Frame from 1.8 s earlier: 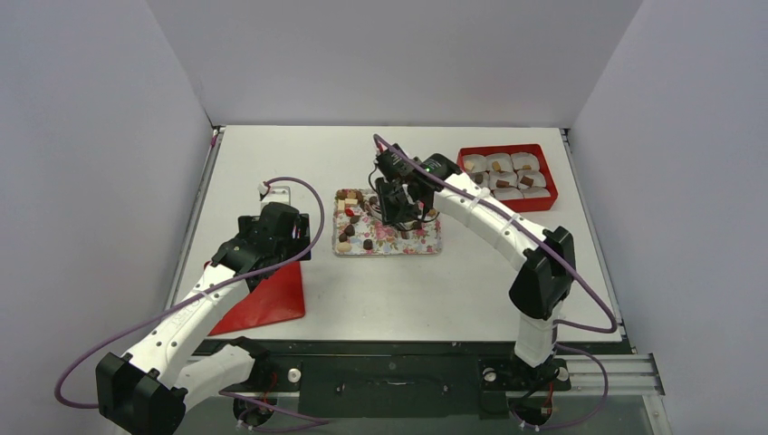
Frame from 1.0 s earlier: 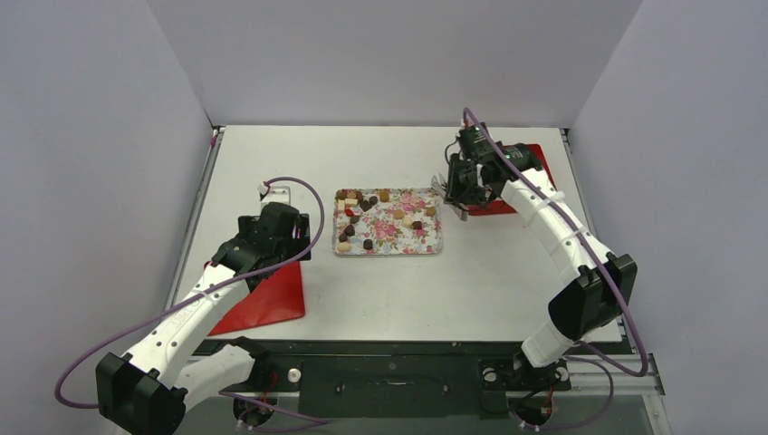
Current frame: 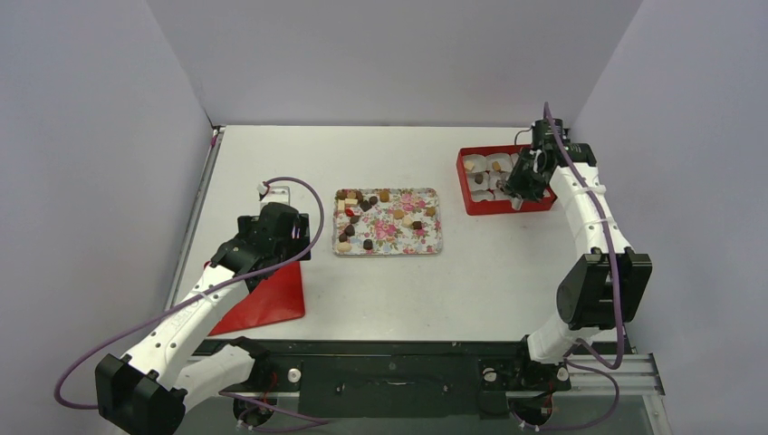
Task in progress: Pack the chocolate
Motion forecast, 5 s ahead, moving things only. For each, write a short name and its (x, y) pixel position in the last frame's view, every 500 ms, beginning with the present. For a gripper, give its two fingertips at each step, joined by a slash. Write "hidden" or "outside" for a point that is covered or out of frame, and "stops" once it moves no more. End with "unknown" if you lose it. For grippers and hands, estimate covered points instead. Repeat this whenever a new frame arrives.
metal tongs: (510, 195) (512, 199) (514, 202) (514, 202) (515, 202) (485, 201) (455, 199) (416, 205) (368, 220) stops
right gripper: (505, 191)/(518, 198) (507, 196)/(520, 202) (508, 199)/(521, 205) (508, 199)/(521, 205) (508, 198)/(522, 205) (480, 201)/(495, 204) (452, 203)/(467, 203) (414, 213)/(429, 210) (363, 233)/(380, 230) stops

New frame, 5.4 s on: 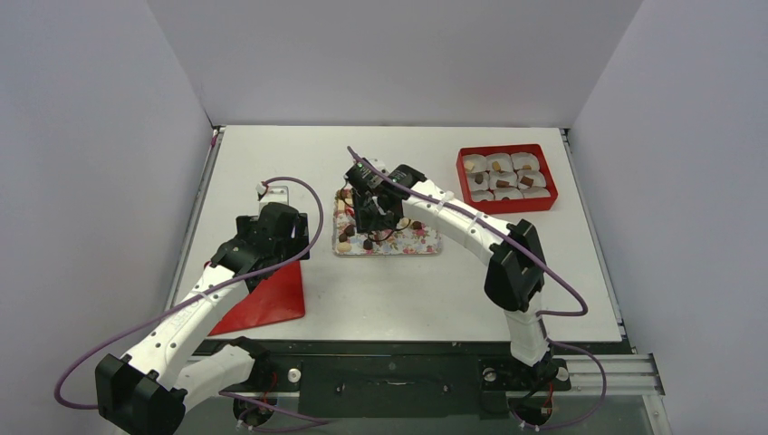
metal tongs: (364, 222) (364, 226) (364, 230) (366, 226) (379, 220) (400, 213) (459, 203) (522, 193) (537, 195) (540, 199) (540, 201)
dark chocolate piece: (354, 220) (354, 220) (354, 220) hidden hidden hidden hidden (518, 181) (531, 186) (535, 194) (535, 196)
right gripper: (358, 231)/(374, 228) (358, 233)/(373, 230) (358, 234)/(372, 232) (360, 232)/(374, 229) (374, 226)/(387, 224) (393, 220)/(407, 218) (453, 203)/(466, 206) (518, 185)/(530, 194) (534, 186)/(546, 196) (537, 192)/(548, 200) (536, 193)/(548, 202)

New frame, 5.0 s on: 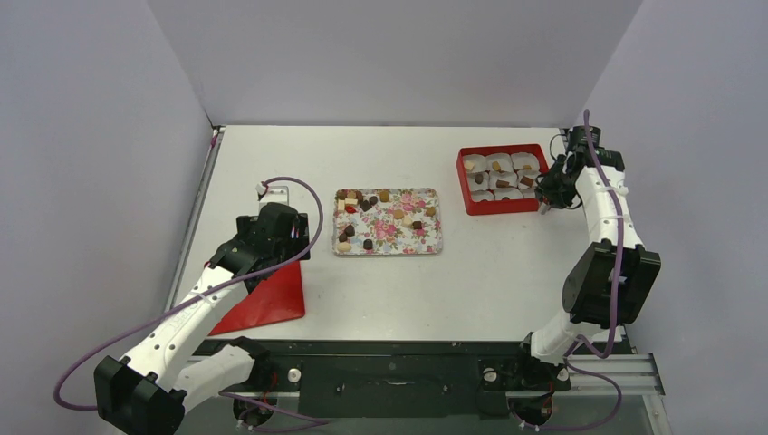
metal tongs: (540, 201) (539, 201) (539, 201) (540, 203) (540, 210) (542, 251) (530, 265) (524, 265) stops
left gripper: (242, 217)/(302, 215) (242, 217)/(302, 215) (242, 217)/(302, 215) (242, 217)/(302, 215) (242, 217)/(302, 215) (242, 217)/(302, 215) (245, 218)/(305, 215) (255, 235)/(308, 230) (270, 265)/(311, 256) (285, 267)/(309, 261) (286, 259)/(301, 255)
right gripper: (536, 193)/(548, 202) (535, 194)/(548, 203) (535, 194)/(548, 203) (534, 196)/(547, 205) (531, 205)/(545, 216) (526, 248)/(542, 264) (514, 258)/(535, 284) (507, 250)/(531, 279) (503, 236)/(528, 261) (483, 227)/(506, 245) (469, 223)/(495, 239)

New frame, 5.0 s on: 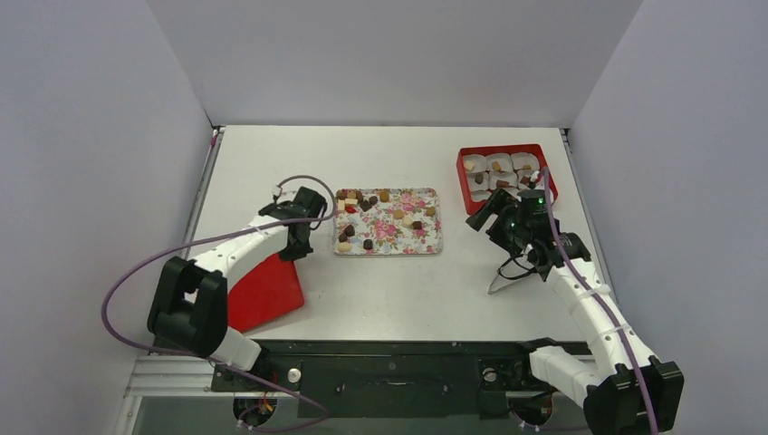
red box lid: (254, 290) (262, 239) (308, 168) (354, 132) (360, 104) (375, 96) (395, 95) (403, 110) (413, 123) (430, 131) (484, 133)
left gripper: (286, 258)/(300, 255) (288, 203)/(298, 198) (327, 136)/(324, 141) (357, 99)/(354, 106) (357, 74)/(353, 81) (372, 69)/(368, 76) (393, 69)/(389, 76) (399, 86)/(395, 94) (394, 105)/(390, 113) (377, 119)/(377, 132) (338, 119)/(370, 142)
right gripper: (468, 222)/(494, 239) (435, 201)/(459, 219) (411, 158)/(419, 176) (417, 136)/(405, 150) (424, 145)/(406, 163) (436, 148)/(409, 170) (448, 147)/(413, 173) (435, 143)/(405, 169) (426, 142)/(414, 161) (436, 144)/(440, 155) (482, 142)/(484, 153)

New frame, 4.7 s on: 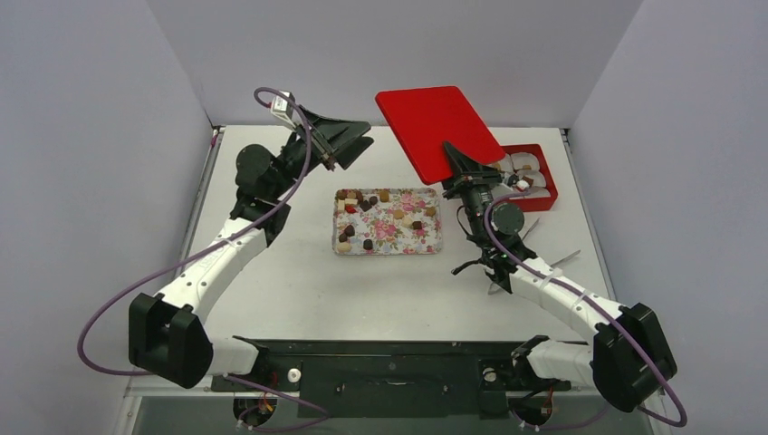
red box lid: (439, 133) (524, 133) (523, 151) (516, 158) (519, 138) (516, 135) (514, 144) (512, 155) (513, 161) (513, 167) (511, 170)
left gripper: (370, 124)/(373, 141) (310, 114)/(367, 143) (324, 119)/(374, 151) (336, 118)/(381, 152) (339, 120)/(382, 155) (339, 122)/(382, 158) (340, 123)/(382, 159) (340, 124)/(382, 161) (341, 126)/(382, 162) (343, 132)/(382, 168) (354, 140)/(390, 178)
right gripper: (444, 143)/(449, 154) (514, 141)/(516, 151) (511, 154)/(512, 163) (503, 160)/(504, 168) (504, 141)/(505, 151) (503, 138)/(504, 147) (502, 144)/(503, 154) (501, 157)/(501, 167) (500, 164)/(500, 173) (500, 173)/(500, 183) (501, 181)/(499, 193)

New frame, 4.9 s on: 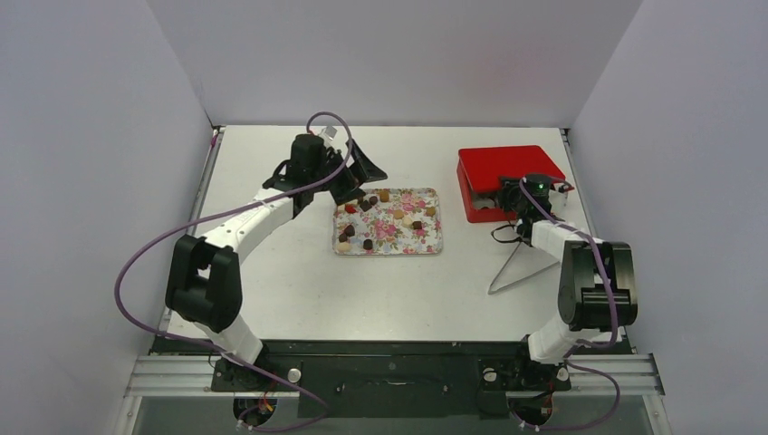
red box lid: (511, 169) (509, 173) (509, 174) (509, 174) (509, 174) (498, 172) (479, 179) (453, 191) (436, 207) stops
red chocolate box: (508, 187) (508, 187) (508, 187) (508, 187) (508, 187) (498, 186) (478, 192) (452, 204) (433, 221) (428, 228) (430, 228)
floral tray: (388, 221) (388, 221) (388, 221) (388, 221) (388, 221) (388, 221) (375, 223) (351, 224) (331, 225) stops
left gripper: (352, 139)/(388, 177) (373, 147)/(404, 185) (404, 132)/(433, 170) (433, 126)/(458, 162) (450, 134)/(472, 169) (456, 147)/(474, 182) (443, 156)/(458, 192) (425, 163)/(434, 201) (414, 170)/(416, 209) (404, 169)/(404, 210) (398, 199)/(394, 238)
right gripper: (500, 179)/(498, 191) (508, 193)/(505, 207) (532, 136)/(542, 163) (549, 136)/(564, 170) (547, 152)/(564, 188) (528, 154)/(549, 189) (506, 166)/(529, 197) (482, 184)/(505, 214) (467, 208)/(489, 237) (466, 187)/(489, 210) (459, 172)/(483, 186)

